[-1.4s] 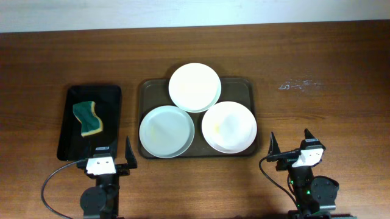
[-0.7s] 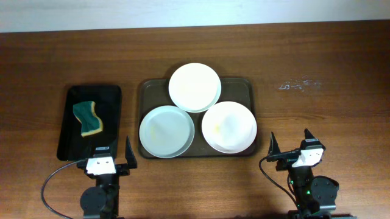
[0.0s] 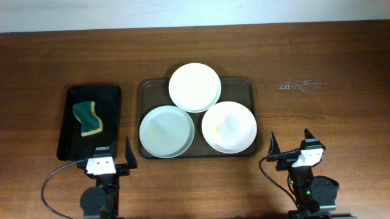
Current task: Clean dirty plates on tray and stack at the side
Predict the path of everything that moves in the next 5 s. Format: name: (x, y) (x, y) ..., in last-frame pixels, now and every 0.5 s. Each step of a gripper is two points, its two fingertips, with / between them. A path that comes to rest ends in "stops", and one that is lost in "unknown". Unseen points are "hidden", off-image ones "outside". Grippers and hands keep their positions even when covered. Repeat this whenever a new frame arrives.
green and yellow sponge: (88, 119) (88, 119) (88, 119) (88, 119) (89, 120) (81, 111) (73, 100) (134, 102) (167, 133) (164, 131) (162, 131)
robot's left gripper: (90, 141)/(124, 137) (131, 134)/(159, 151) (92, 108)/(132, 113) (56, 116)/(86, 100) (83, 126)/(95, 119) (81, 112)/(81, 112) (73, 101)/(73, 100) (125, 98)/(125, 98) (168, 133)/(168, 133) (162, 131)/(162, 131) (162, 131)/(162, 131)
robot's right gripper: (273, 133)/(304, 130) (273, 133)/(305, 130) (273, 133)/(304, 130) (273, 133)/(304, 130) (273, 133)/(304, 130) (273, 133)/(304, 130) (273, 133)/(304, 130) (273, 133)/(304, 130) (265, 142)/(295, 128) (185, 112)/(202, 108) (185, 129)/(191, 127)

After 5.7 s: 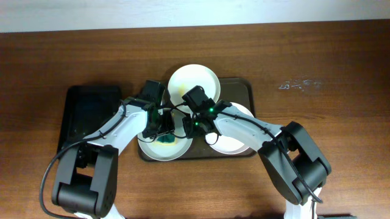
green and yellow sponge: (166, 130) (163, 136) (166, 134) (165, 130) (152, 123) (153, 133) (128, 129) (103, 126) (115, 125) (137, 124) (158, 123)
pale blue plate: (165, 134) (162, 137) (166, 135) (169, 134) (166, 134) (168, 132) (169, 127) (171, 121) (170, 124) (169, 128) (168, 133)
robot's left gripper: (162, 131)/(171, 128) (160, 139)/(160, 139) (154, 130)/(154, 130) (163, 133)/(163, 133) (160, 123)/(160, 123) (140, 136)/(140, 136) (88, 122)/(88, 122) (87, 128)/(87, 128) (135, 121)/(135, 121) (156, 123)/(156, 122) (154, 124)/(154, 124)
robot's right gripper: (190, 130)/(190, 130) (187, 132)/(187, 132) (188, 131)/(189, 131) (193, 128)/(193, 128) (191, 129)/(192, 129) (191, 130)/(191, 130) (196, 112)/(196, 112) (186, 102)/(186, 102) (192, 132)/(192, 132) (193, 121)/(193, 121) (194, 125)/(194, 125)

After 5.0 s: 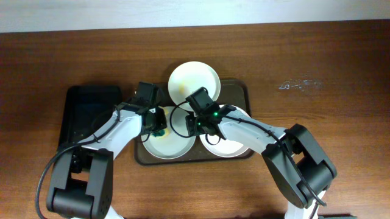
green and yellow sponge: (158, 123) hidden (144, 124) (93, 119) (96, 122) (98, 123) (103, 124) (103, 124) (109, 124) (130, 123) (152, 123)
pale blue plate: (168, 133) (167, 134) (167, 132) (169, 124) (183, 105) (211, 108) (280, 87) (280, 90) stops
cream white plate: (194, 86) (194, 86) (194, 86) (194, 86) (194, 86) (194, 86) (193, 86) (187, 88) (181, 93) (173, 110) (165, 127)
robot's left gripper: (154, 124)/(154, 124) (138, 107)/(138, 107) (142, 126)/(142, 126) (89, 123)/(90, 123) (91, 124)/(91, 124) (92, 125)/(92, 124) (98, 124)/(98, 124) (100, 124)/(100, 124) (100, 124)/(100, 124) (102, 123)/(102, 123) (148, 119)/(149, 119)
robot's right gripper: (194, 125)/(194, 125) (193, 126)/(193, 126) (193, 126)/(193, 126) (186, 107)/(186, 106) (184, 90)/(184, 90) (249, 92)/(249, 92) (298, 88)/(317, 97) (213, 79)/(233, 79) (198, 98)/(198, 98) (186, 110)/(192, 109) (188, 123)/(188, 123)

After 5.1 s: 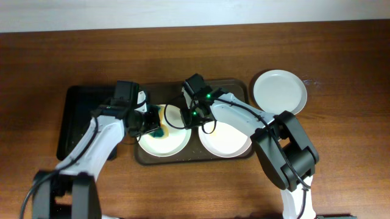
green and yellow sponge: (156, 123) (158, 127) (144, 133) (156, 130) (117, 123) (100, 126) (100, 126) (101, 126) (101, 126) (102, 126) (105, 123)
cream white plate: (164, 130) (163, 131) (163, 133) (164, 133) (170, 126) (183, 95) (237, 94) (280, 92) stops
pinkish white plate: (226, 131) (226, 131) (226, 131) (226, 131) (226, 131) (226, 131) (226, 131) (226, 131) (219, 132) (207, 133) (205, 133)
robot's left gripper: (157, 123)/(157, 123) (154, 125)/(162, 122) (139, 132)/(139, 132) (160, 130)/(160, 130) (100, 120)/(100, 120) (91, 125)/(91, 125) (92, 126)/(92, 126) (92, 125)/(92, 125) stops
robot's right gripper: (187, 123)/(188, 123) (187, 123)/(187, 123) (186, 124)/(186, 124) (186, 124)/(186, 124) (197, 102)/(197, 102) (173, 82)/(173, 81) (311, 82)/(312, 82) (264, 103)/(279, 107) (246, 127)/(256, 126) (228, 131)/(234, 131) (225, 131)/(232, 131)

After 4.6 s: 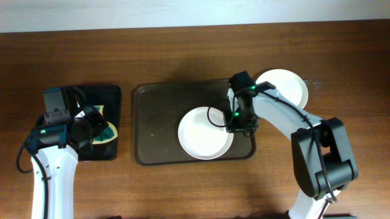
green and yellow sponge: (103, 125) (105, 123) (177, 132) (175, 127) (177, 128) (108, 110) (101, 126) (99, 124) stops
pinkish white plate: (205, 133) (205, 133) (175, 134) (178, 132) (180, 131) (191, 117) (202, 96) (238, 93) (274, 91) (285, 90) (280, 91)
robot's left gripper: (94, 124)/(94, 124) (98, 121)/(98, 121) (176, 128)/(176, 128) (146, 131)/(146, 131) (177, 126)/(177, 126) (100, 107)/(100, 107) (82, 125)/(97, 111) (64, 112)/(87, 89) stops
robot's right gripper: (228, 131)/(233, 130) (224, 133)/(229, 132) (200, 129)/(201, 129) (201, 130)/(201, 130) (207, 127)/(207, 127) (217, 108)/(217, 108) (214, 83)/(214, 82) (211, 100)/(211, 100) (326, 86)/(326, 87) (318, 93)/(319, 93) (307, 91)/(307, 91)

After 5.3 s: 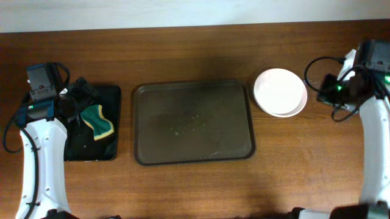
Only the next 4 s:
robot's left gripper: (64, 112)/(88, 89) (64, 111)/(88, 89) (64, 111)/(88, 88) (64, 111)/(88, 88) (64, 111)/(88, 88) (70, 124)/(104, 113) (101, 138)/(134, 139) stops
robot's right gripper: (323, 95)/(325, 95) (269, 138)/(301, 142) (262, 141)/(291, 133) (269, 134)/(299, 130) stops

